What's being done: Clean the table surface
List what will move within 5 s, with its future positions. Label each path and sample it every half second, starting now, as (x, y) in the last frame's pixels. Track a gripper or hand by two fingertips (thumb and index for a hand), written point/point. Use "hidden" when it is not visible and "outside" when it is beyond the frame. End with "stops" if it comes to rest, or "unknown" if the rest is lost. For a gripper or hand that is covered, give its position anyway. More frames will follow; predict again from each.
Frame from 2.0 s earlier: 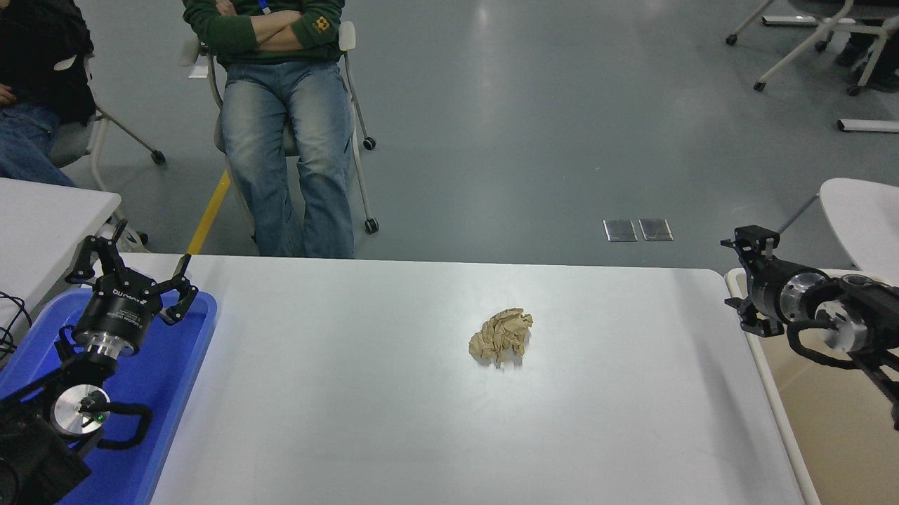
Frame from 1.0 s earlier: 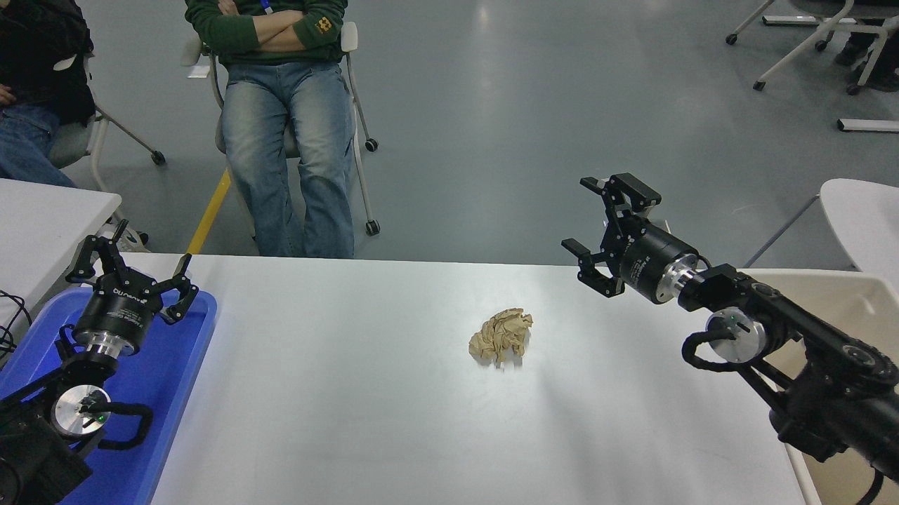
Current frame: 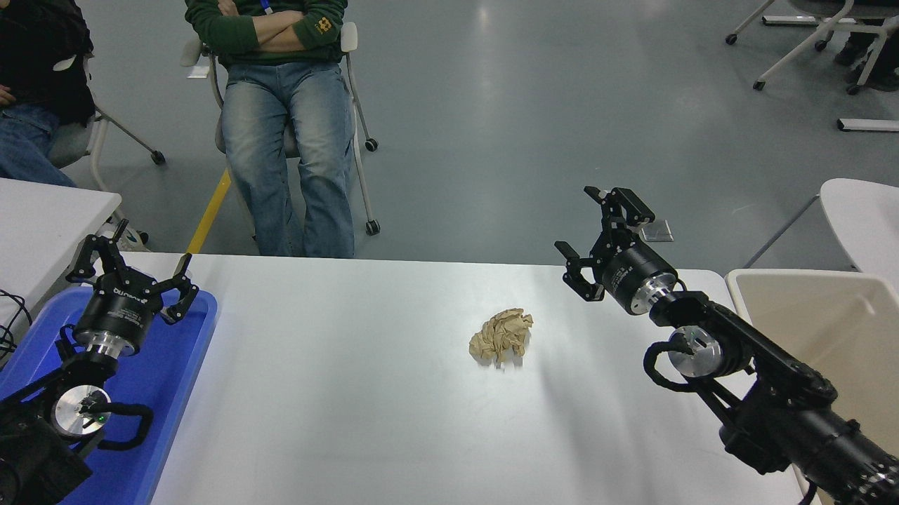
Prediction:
left hand: outside outside outside outside outside outside outside outside outside (312, 17)/(317, 24) (277, 119)/(283, 128)
right hand: (229, 6)/(222, 11) (229, 6)/(222, 11) (229, 6)/(222, 11) (229, 6)/(222, 11) (229, 6)/(222, 11) (229, 6)/(222, 11) (229, 6)/(222, 11) (229, 6)/(222, 11) (229, 6)/(222, 11) (246, 32)/(238, 38) (339, 145)/(341, 154)
robot's right gripper: (592, 185)/(562, 235) (619, 194)/(580, 236) (623, 201)/(585, 241) (534, 233)/(531, 279) (502, 275)/(536, 310) (497, 291)/(544, 311) (521, 288)/(570, 307) (501, 303)/(546, 327) (493, 313)/(533, 344) (491, 305)/(528, 339) (492, 306)/(527, 339)

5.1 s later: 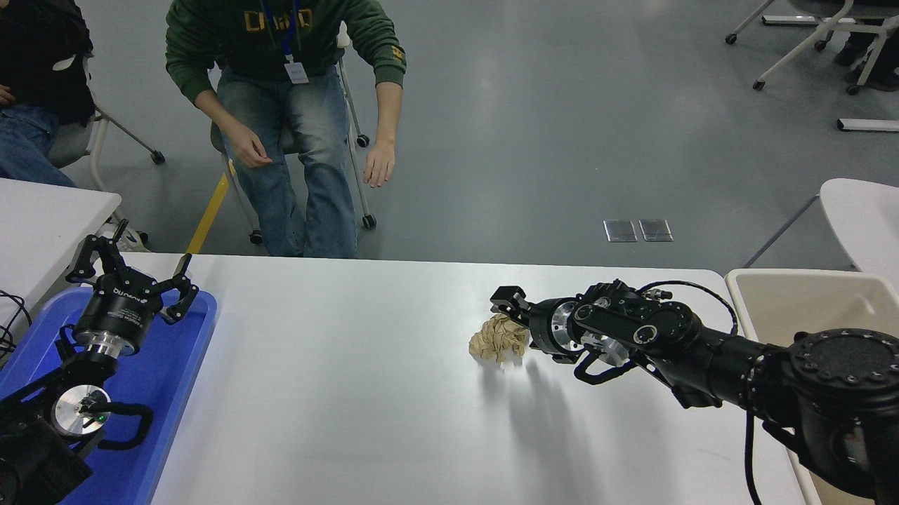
crumpled brown paper: (501, 337) (501, 337) (501, 337) (505, 340) (507, 344) (506, 342) (500, 346) (500, 346) (485, 334) (487, 309) (553, 264)
left hand: (265, 153)/(271, 163) (290, 195)/(291, 206) (300, 236)/(301, 248) (301, 252)/(302, 263) (299, 254)/(302, 265) (301, 254)/(302, 265) (306, 250)/(309, 261) (309, 237)/(310, 250) (306, 205)/(308, 217) (299, 193)/(296, 208) (291, 190)/(287, 204)
right hand: (367, 177)/(372, 187) (362, 192)/(368, 203) (411, 236)/(424, 246) (444, 303)/(476, 319) (459, 321)/(490, 335) (458, 317)/(493, 327) (444, 309)/(472, 327) (333, 231)/(342, 252) (318, 213)/(327, 230) (295, 186)/(303, 206) (303, 191)/(309, 205)
robot's right gripper: (493, 306)/(527, 339) (494, 305)/(528, 339) (495, 303)/(523, 333) (495, 303)/(523, 332) (498, 313)/(516, 331) (496, 312)/(525, 337) (507, 333)/(507, 333) (507, 331)/(507, 331) (485, 323)/(485, 323) (492, 292)/(492, 292) (560, 246)/(560, 246)

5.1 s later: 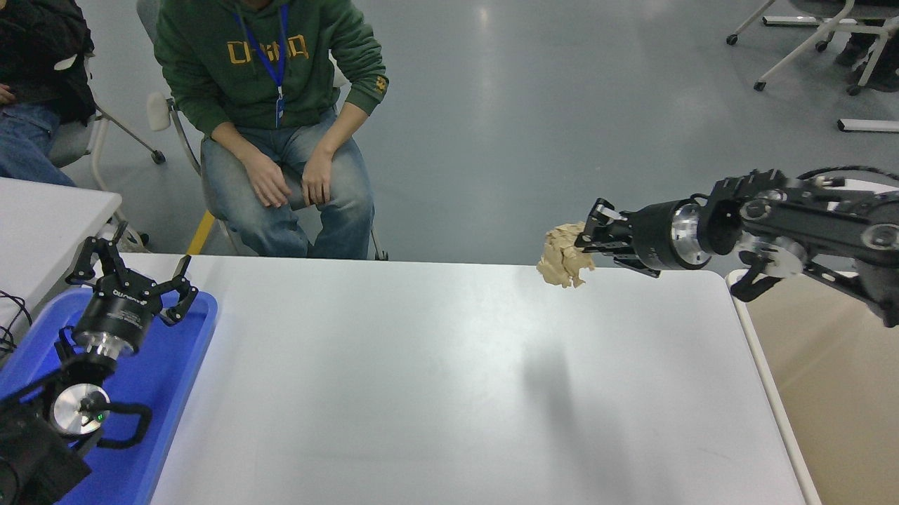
crumpled brown paper: (566, 255) (654, 228) (688, 218) (722, 217) (811, 231) (885, 280) (893, 342) (854, 369) (836, 376) hidden hidden
left hand: (289, 189)/(285, 203) (316, 212)/(305, 238) (331, 235)/(317, 255) (343, 211)/(327, 224) (354, 188)/(336, 195) (364, 181)/(344, 185) (369, 193)/(348, 194) (417, 225)/(402, 238) (440, 247)/(427, 260) stops
right hand: (305, 192)/(310, 205) (411, 205)/(431, 242) (478, 234)/(486, 295) (475, 232)/(484, 295) (453, 233)/(464, 275) (409, 203)/(411, 219) (402, 195)/(391, 206) (424, 215)/(414, 235) (444, 233)/(435, 256) stops
robot's right gripper: (578, 239)/(578, 239) (664, 211)/(664, 211) (710, 197)/(710, 197) (736, 197)/(736, 197) (849, 212)/(849, 212) outside outside (889, 361)/(889, 361) (851, 338)/(881, 392) (851, 330)/(879, 385) (847, 297)/(863, 352)

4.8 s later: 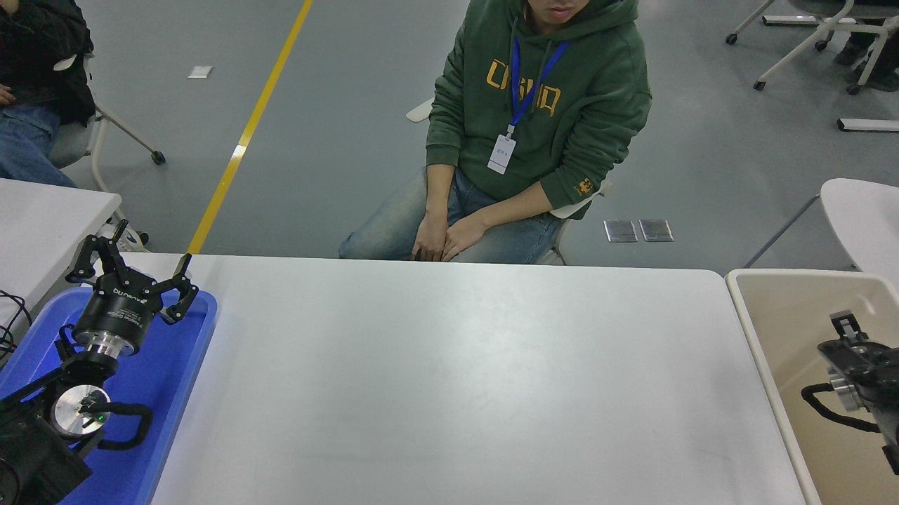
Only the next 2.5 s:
robot's right gripper: (846, 311)/(869, 366) (818, 251)/(820, 306) (735, 194)/(717, 249) (636, 198)/(601, 244) (625, 217)/(583, 255) (619, 219)/(578, 256)

